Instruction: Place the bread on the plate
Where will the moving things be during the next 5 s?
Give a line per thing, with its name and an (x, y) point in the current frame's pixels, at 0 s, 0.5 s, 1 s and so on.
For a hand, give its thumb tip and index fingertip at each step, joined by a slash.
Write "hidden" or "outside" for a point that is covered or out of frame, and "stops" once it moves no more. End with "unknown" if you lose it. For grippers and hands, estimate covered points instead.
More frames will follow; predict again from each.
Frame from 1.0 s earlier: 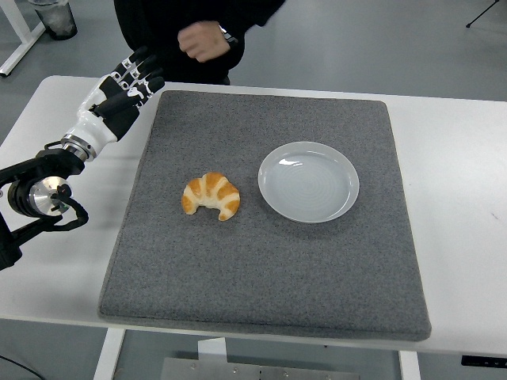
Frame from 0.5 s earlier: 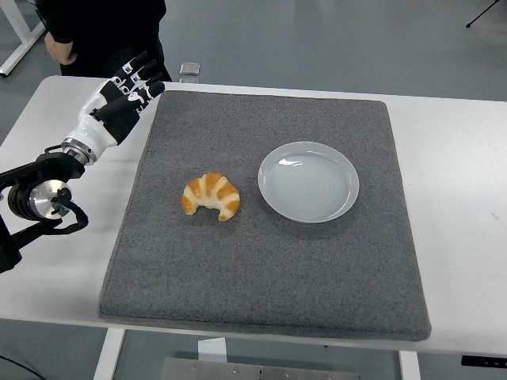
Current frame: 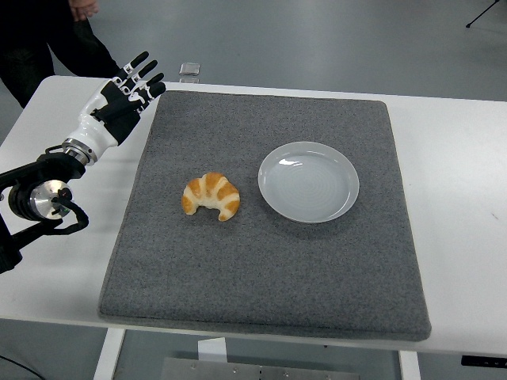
croissant: (211, 195) (211, 195) (211, 195) (211, 195) (211, 195) (211, 196) (212, 199) (212, 196) (207, 178) (181, 149) (117, 52)
black and white robot hand: (164, 86)/(147, 53) (167, 85)/(151, 51) (177, 73)/(164, 33) (199, 98)/(205, 46) (206, 173)/(236, 115) (209, 206)/(241, 151) (227, 218)/(254, 164) (229, 209)/(245, 184) (223, 187)/(236, 168) (200, 156)/(210, 136) (139, 59)/(148, 36)
human hand on the right: (76, 20)/(83, 19) (11, 40)/(5, 46) outside outside outside outside outside outside outside outside outside

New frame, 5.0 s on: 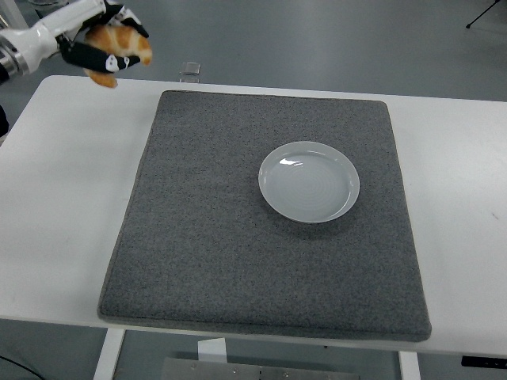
croissant: (117, 52) (237, 23) (323, 97) (320, 154) (308, 171) stops
black and white robot hand: (139, 59)/(148, 36) (259, 32)/(274, 7) (343, 110)/(359, 90) (337, 165)/(352, 148) (325, 181)/(337, 164) (322, 182)/(334, 165) (319, 182)/(337, 149) (327, 169)/(346, 106) (322, 85)/(318, 23) (249, 23)/(237, 6) (209, 5)/(189, 0)

